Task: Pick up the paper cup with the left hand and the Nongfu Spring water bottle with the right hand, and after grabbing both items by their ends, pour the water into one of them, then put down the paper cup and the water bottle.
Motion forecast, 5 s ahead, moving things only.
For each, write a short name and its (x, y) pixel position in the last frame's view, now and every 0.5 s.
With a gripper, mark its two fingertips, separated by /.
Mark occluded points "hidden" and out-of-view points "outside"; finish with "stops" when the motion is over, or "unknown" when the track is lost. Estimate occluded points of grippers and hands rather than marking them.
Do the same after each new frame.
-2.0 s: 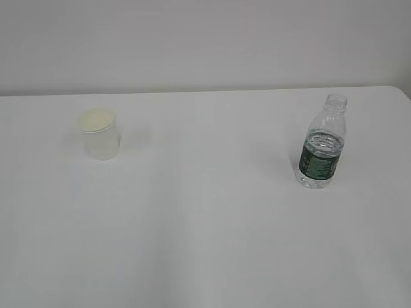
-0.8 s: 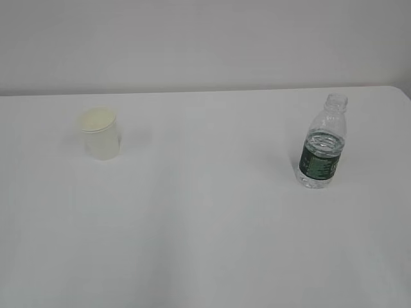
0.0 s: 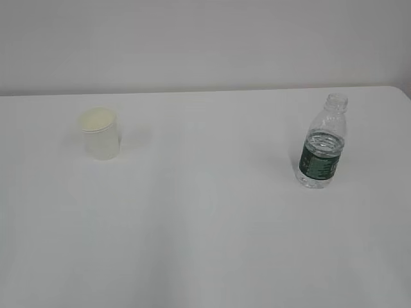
robot's right gripper: outside outside outside outside outside outside outside outside outside (400, 113)/outside (383, 140)/outside

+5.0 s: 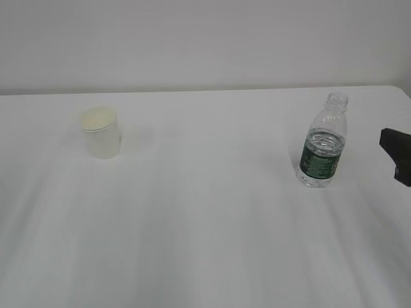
robot's left gripper: outside outside/(22, 173) (12, 196)/(46, 201) (24, 212)/(56, 219) (28, 211)/(59, 219) (40, 182)/(71, 189) (57, 190)/(88, 198) (62, 180)/(93, 188) (64, 172)/(95, 179) (69, 156)/(99, 163) (71, 159)/(101, 167)
robot's right gripper: (383, 140)/outside (367, 174)/(403, 167) (354, 180)/(389, 171) (354, 178)/(389, 169) (344, 198)/(377, 190) (346, 193)/(380, 185) (348, 190)/(382, 183) (340, 187)/(374, 180) (325, 181)/(356, 175) (319, 177)/(349, 171) (315, 176)/(350, 170)

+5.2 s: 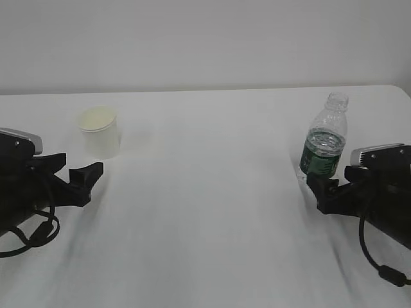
clear water bottle with green label: (323, 143) (323, 143) (323, 143) (324, 141) (323, 141) (323, 142) (326, 145) (325, 145) (326, 136) (325, 130) (323, 132)
robot's left gripper: (71, 159)/(101, 167) (71, 160)/(101, 167) (72, 160)/(101, 167) (72, 160)/(102, 167) (77, 160)/(106, 169) (77, 161)/(106, 169) (77, 161)/(106, 169) (77, 161)/(106, 169) (77, 161)/(106, 169) (77, 175)/(106, 183) (77, 159)/(106, 165)
robot's right gripper: (309, 180)/(343, 174) (304, 167)/(337, 161) (300, 161)/(332, 155) (302, 161)/(329, 154) (302, 161)/(328, 154) (301, 163)/(328, 154) (305, 159)/(331, 149) (304, 159)/(329, 150) (307, 144)/(332, 133) (304, 146)/(328, 133) (301, 148)/(325, 135)

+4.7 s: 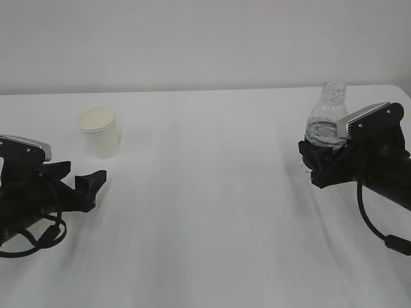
white paper cup: (100, 133) (100, 133) (100, 133) (100, 133) (100, 133) (100, 133) (100, 133) (101, 133) (104, 133) (105, 137) (108, 139)
robot's left gripper: (75, 165)/(104, 172) (79, 162)/(108, 167) (79, 166)/(108, 171) (83, 154)/(112, 160) (90, 151)/(117, 156) (88, 143)/(115, 147) (93, 133)/(120, 138) (98, 129)/(124, 133) (101, 130)/(123, 133) (103, 136)/(124, 141) (110, 133)/(131, 141)

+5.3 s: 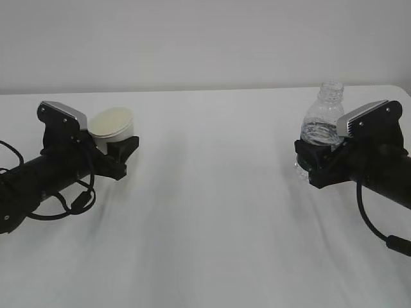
white paper cup: (114, 135) (134, 151) (147, 166) (170, 179) (203, 182) (222, 182) (229, 188) (236, 196) (236, 195) (235, 192) (234, 189)
clear water bottle with green label: (319, 133) (319, 133) (318, 133) (317, 134) (314, 136) (309, 136) (300, 131) (289, 127) (276, 124) (272, 122) (273, 119)
robot's left gripper: (120, 132)/(140, 142) (143, 147)/(159, 160) (158, 164)/(170, 181) (181, 176)/(192, 196) (216, 178)/(228, 201) (233, 179)/(245, 203) (236, 184)/(248, 209) (247, 194)/(258, 221) (247, 193)/(258, 221) (246, 190)/(257, 216) (245, 187)/(257, 213)
robot's right gripper: (299, 145)/(321, 133) (299, 146)/(321, 134) (297, 147)/(319, 135) (296, 147)/(318, 135) (293, 150)/(314, 137) (288, 150)/(308, 136) (280, 143)/(300, 127) (269, 140)/(287, 120) (252, 143)/(266, 118) (258, 136)/(271, 110) (260, 131)/(272, 104)

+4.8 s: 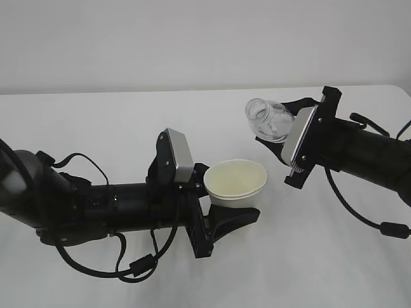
white paper cup: (234, 191) (233, 187) (232, 185) (232, 185) (233, 187) (231, 183) (231, 181) stops
clear water bottle with green label: (273, 121) (274, 115) (274, 113) (274, 112) stops
robot's left gripper: (245, 188)/(257, 214) (243, 183)/(256, 208) (242, 181)/(255, 206) (242, 181)/(255, 206) (243, 183)/(256, 209) (241, 178)/(254, 203) (239, 175)/(253, 199) stops
robot's right gripper: (260, 136)/(271, 109) (262, 126)/(274, 98) (262, 123)/(274, 95) (263, 120)/(273, 91) (263, 119)/(272, 90) (263, 117)/(271, 88) (266, 115)/(273, 86) (267, 114)/(273, 86) stops

